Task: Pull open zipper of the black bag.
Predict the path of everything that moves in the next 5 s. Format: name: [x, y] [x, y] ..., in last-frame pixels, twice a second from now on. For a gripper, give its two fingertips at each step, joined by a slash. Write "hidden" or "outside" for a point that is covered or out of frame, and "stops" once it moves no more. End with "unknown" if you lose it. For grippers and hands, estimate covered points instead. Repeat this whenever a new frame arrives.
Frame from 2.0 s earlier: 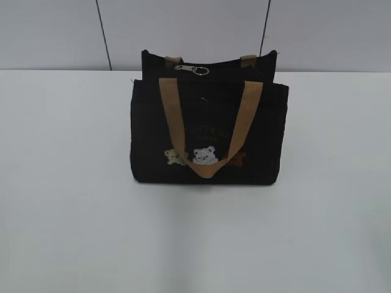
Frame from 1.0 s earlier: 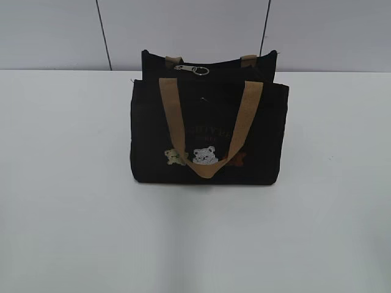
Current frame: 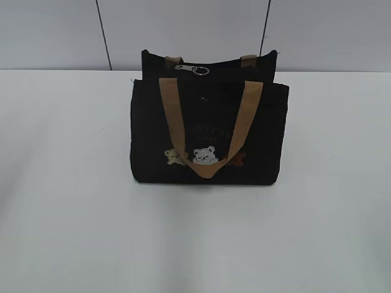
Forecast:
robot's left gripper: outside [48, 54]/[73, 65] [122, 64]/[130, 76] [153, 69]/[157, 80] [155, 72]/[155, 73] [154, 75]/[155, 76] stops
robot's right gripper: outside outside outside outside outside outside outside/[374, 136] outside [320, 43]/[339, 25] [211, 46]/[223, 29] [188, 65]/[199, 49]

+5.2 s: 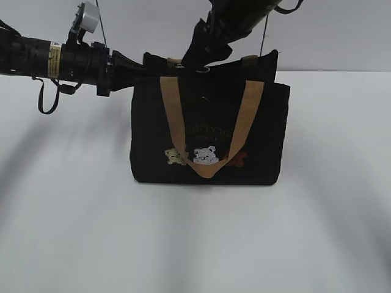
silver zipper pull with ring: [193, 68] [192, 68] [191, 67] [189, 65] [190, 60] [189, 60] [185, 66] [184, 67] [185, 67] [185, 67] hidden
robot's right gripper: [187, 67]/[198, 50] [192, 75]/[200, 61] [197, 75]/[201, 67] [199, 73]/[200, 70] [201, 68]/[201, 68] [201, 63]/[201, 63] [193, 72]/[197, 67] [175, 54]/[185, 46] [179, 48]/[198, 52] [180, 57]/[201, 60] [176, 69]/[197, 73]

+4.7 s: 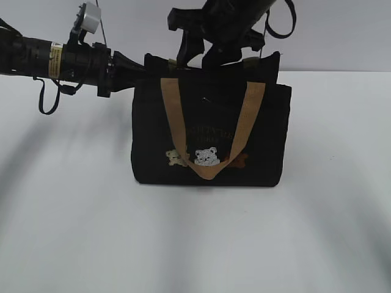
silver zipper pull with ring: [185, 68] hidden hidden [187, 74] [189, 75] [195, 76] [215, 71] [264, 62] [285, 59] [273, 71] [266, 78]
robot's left gripper: [154, 77]/[155, 78] [154, 78]/[154, 79] [154, 78]/[155, 79] [155, 77]/[155, 78] [155, 77]/[155, 78] [155, 77]/[155, 78] [155, 77]/[155, 78] [154, 77]/[155, 78] [154, 77]/[154, 78] [154, 70]/[156, 76] [124, 44]/[133, 48]
robot's right gripper: [180, 65]/[201, 68] [175, 73]/[196, 77] [177, 76]/[193, 80] [179, 72]/[193, 76] [182, 76]/[196, 79] [184, 79]/[198, 81] [208, 71]/[222, 74] [265, 58]/[280, 59] [287, 55]/[301, 57] [281, 54]/[306, 57] [279, 54]/[308, 57]

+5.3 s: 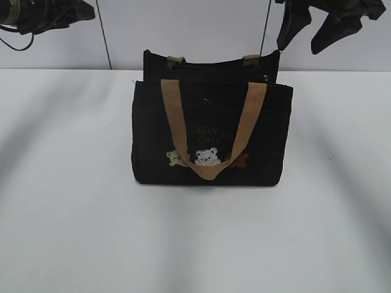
robot's left gripper: [71, 19]/[94, 13] [7, 23]/[36, 17] [51, 45]/[76, 43] [3, 17]/[31, 12] [8, 18]/[35, 13] [7, 18]/[35, 13] outside/[12, 9] outside/[18, 10] outside/[23, 11] outside/[27, 11] outside/[29, 12]
robot's right gripper: [281, 47]/[311, 50] [291, 26]/[321, 29] [295, 17]/[326, 18] [350, 1]/[380, 2] outside outside outside stops

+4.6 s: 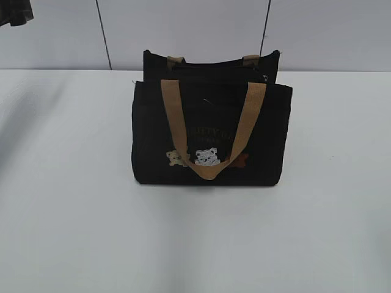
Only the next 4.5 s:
robot's left gripper: outside/[29, 12] outside/[29, 12] [1, 17]/[30, 12] [3, 18]/[32, 12] [3, 18]/[32, 12] outside/[19, 33] outside outside stops

